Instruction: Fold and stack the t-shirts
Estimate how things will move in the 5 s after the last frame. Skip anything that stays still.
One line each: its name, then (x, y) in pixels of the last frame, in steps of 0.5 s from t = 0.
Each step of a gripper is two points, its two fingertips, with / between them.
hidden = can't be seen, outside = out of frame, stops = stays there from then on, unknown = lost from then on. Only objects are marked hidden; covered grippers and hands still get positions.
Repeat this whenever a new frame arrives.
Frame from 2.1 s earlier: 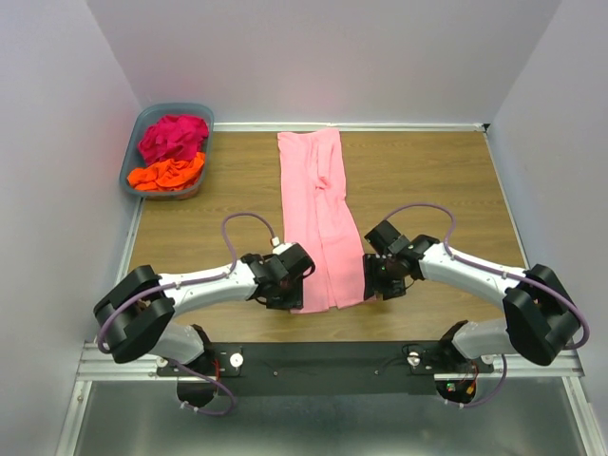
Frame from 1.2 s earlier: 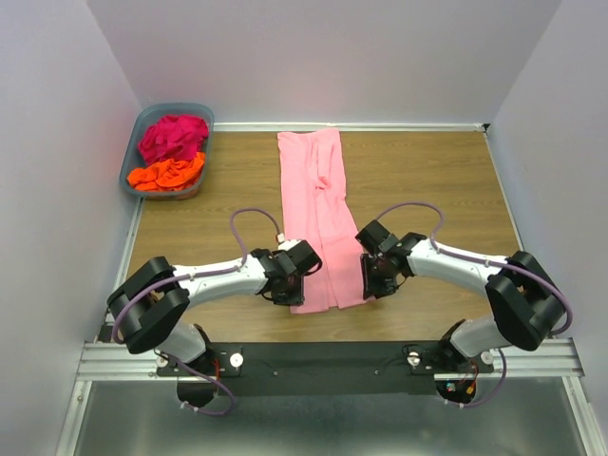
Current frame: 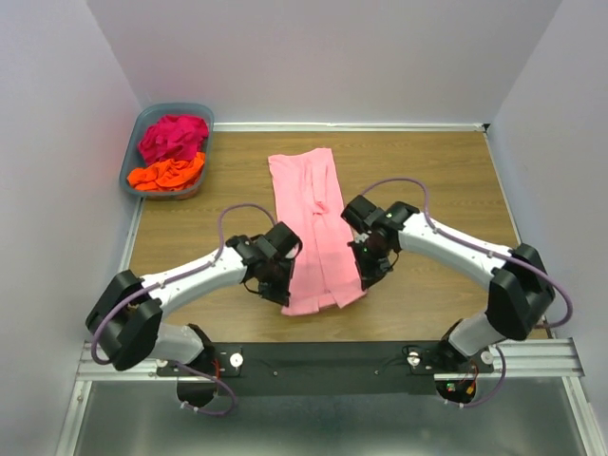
light pink t-shirt: (315, 235) (315, 222) (314, 215) stops
robot's left gripper: (288, 306)/(288, 306) (285, 251)/(285, 251) (280, 241)/(280, 241) (280, 241)/(280, 241) (269, 240)/(288, 239) (291, 239)/(296, 239) (303, 274)/(306, 275) (304, 275)/(307, 275) (304, 275)/(307, 275) (298, 278)/(301, 278) (297, 275)/(299, 275)
robot's right gripper: (365, 287)/(365, 287) (361, 242)/(361, 242) (354, 231)/(354, 231) (354, 228)/(354, 228) (347, 229)/(358, 226) (334, 222)/(343, 221) (327, 244)/(332, 244) (326, 245)/(330, 244) (319, 214)/(323, 213) (318, 223)/(322, 222) (306, 246)/(310, 244)

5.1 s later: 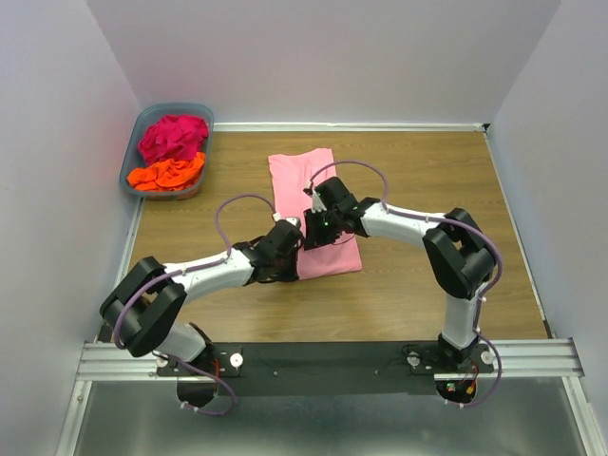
robot's left gripper: (296, 277)/(297, 277) (294, 280)/(295, 280) (291, 280)/(291, 280) (285, 266)/(287, 265) (284, 244)/(286, 243) (276, 226)/(277, 226) (267, 249)/(284, 246) (273, 275)/(283, 273) (281, 273)/(281, 273) (278, 278)/(278, 278) (281, 240)/(283, 240)
robot's right gripper: (304, 248)/(308, 247) (296, 252)/(300, 250) (293, 229)/(297, 228) (305, 200)/(317, 196) (336, 216)/(342, 215) (340, 210)/(345, 210) (352, 236)/(363, 237) (356, 263)/(366, 265) (356, 267)/(357, 268) (364, 269)/(366, 270) (350, 228)/(358, 231)

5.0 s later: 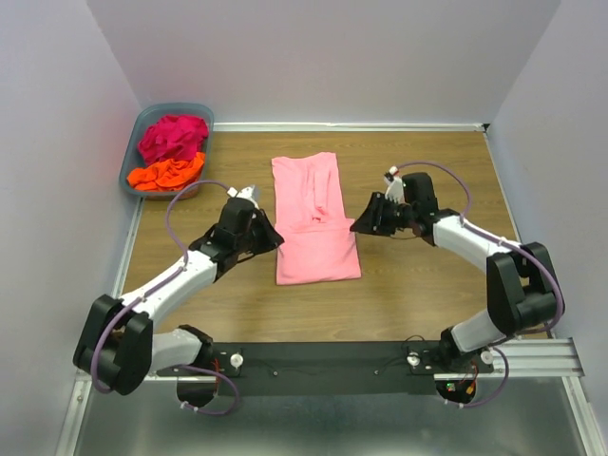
light pink t-shirt: (313, 221) (311, 218) (311, 218) (310, 215) (311, 216) (311, 216) (311, 216) (311, 216) (313, 222) (321, 247) (323, 248)
robot's left gripper: (281, 240)/(283, 240) (280, 236)/(282, 235) (283, 235)/(291, 233) (287, 274)/(289, 274) (267, 259)/(285, 252) (263, 270)/(282, 267) (271, 273)/(285, 271) (282, 271)/(290, 271) (287, 272)/(287, 272) (298, 320)/(298, 320) (288, 277)/(288, 277)
robot's right gripper: (350, 228)/(358, 231) (332, 224)/(338, 227) (326, 230)/(329, 230) (333, 273)/(333, 273) (344, 252)/(353, 252) (352, 253)/(375, 252) (348, 261)/(372, 259) (347, 264)/(368, 262) (354, 264)/(354, 264) (383, 305)/(383, 305) (369, 251)/(369, 251)

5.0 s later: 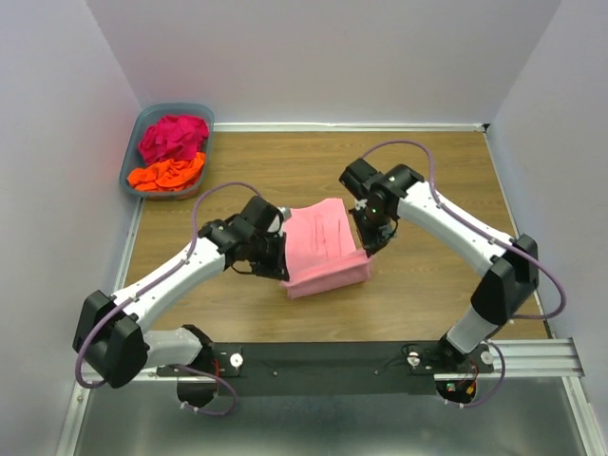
light pink t-shirt: (323, 248) (320, 241) (318, 236) (317, 235) (316, 234) (316, 234) (316, 234) (316, 234) (316, 234) (316, 234) (319, 229)
robot's left gripper: (289, 281)/(289, 281) (281, 244)/(282, 244) (280, 235)/(281, 235) (271, 231)/(284, 230) (268, 230)/(285, 229) (261, 241)/(283, 241) (262, 241)/(285, 241) (262, 238)/(280, 236) (282, 216)/(283, 215) (285, 210)/(287, 209) (285, 213)/(287, 213)
robot's right gripper: (371, 254)/(371, 254) (357, 221)/(357, 221) (353, 215)/(353, 215) (348, 217)/(362, 214) (332, 220)/(341, 218) (328, 235)/(338, 230) (317, 213)/(326, 209) (335, 192)/(347, 190) (339, 200)/(349, 198) (330, 200)/(339, 200) (331, 205)/(336, 208)

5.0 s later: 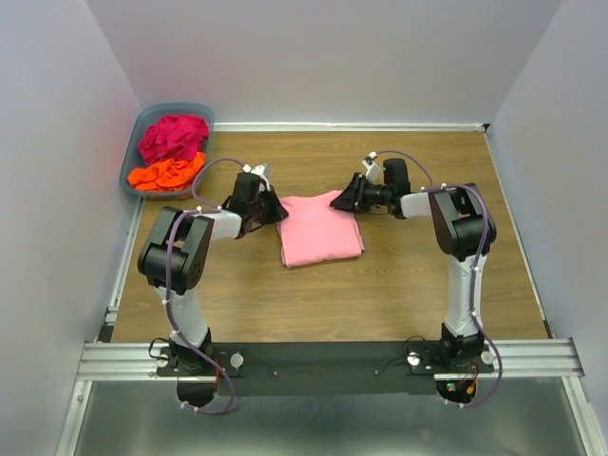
light pink t-shirt: (319, 229) (322, 229) (323, 228) (323, 227) (324, 227) (324, 227) (322, 228) (288, 232) (279, 233) (267, 234) (251, 236)
robot's left gripper: (285, 213)/(287, 213) (286, 200)/(288, 199) (300, 258)/(302, 257) (291, 256)/(295, 255) (231, 202)/(260, 194) (197, 210)/(231, 198) (207, 219)/(239, 209) (228, 238)/(258, 230) (231, 249)/(256, 240) (244, 239)/(257, 236) (230, 241)/(230, 241)
robot's right gripper: (331, 205)/(336, 208) (340, 197)/(345, 199) (342, 257)/(344, 259) (356, 250)/(359, 252) (361, 204)/(382, 207) (352, 223)/(368, 224) (347, 228)/(355, 228) (307, 232)/(311, 232) (306, 222)/(330, 222) (335, 227)/(361, 226) (346, 224)/(373, 221)

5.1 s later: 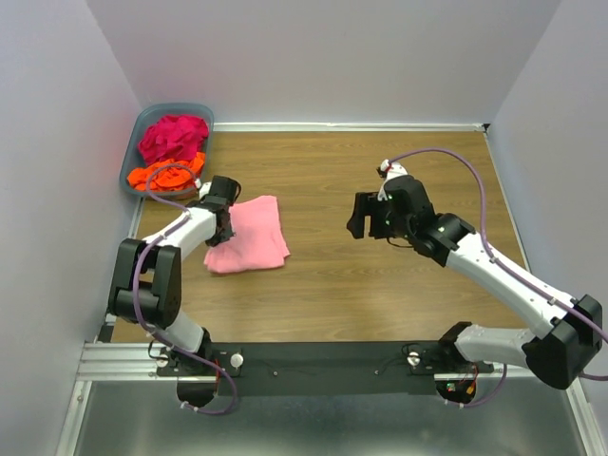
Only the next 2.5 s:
light pink t-shirt: (248, 237) (186, 235) (169, 237) stops
robot's left gripper: (218, 241)/(218, 241) (160, 237)/(160, 237) (132, 236)/(143, 234) (115, 213)/(140, 198) (86, 230)/(123, 203) (69, 287)/(108, 262)
robot's right gripper: (348, 225)/(376, 221) (352, 225)/(379, 218) (351, 226)/(379, 219) (369, 213)/(403, 208) (461, 193)/(501, 204) (509, 210)/(551, 222)

